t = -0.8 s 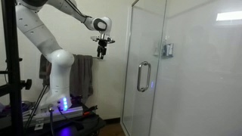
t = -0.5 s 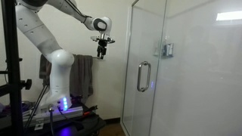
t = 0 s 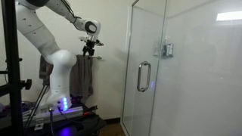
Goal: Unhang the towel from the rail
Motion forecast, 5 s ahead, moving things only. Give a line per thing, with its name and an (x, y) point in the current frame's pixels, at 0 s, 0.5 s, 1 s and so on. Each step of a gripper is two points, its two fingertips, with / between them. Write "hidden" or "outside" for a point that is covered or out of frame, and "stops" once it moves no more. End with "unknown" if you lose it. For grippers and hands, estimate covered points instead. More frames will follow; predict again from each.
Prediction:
robot gripper: (84, 57)/(89, 59) (75, 55)/(82, 57) (75, 60)/(83, 62) (75, 60)/(83, 62) (78, 62)/(87, 63) (78, 61)/(86, 62) (77, 60)/(86, 62) (77, 59)/(85, 62) (77, 62)/(85, 64) (79, 63)/(86, 65) (81, 62)/(86, 63)

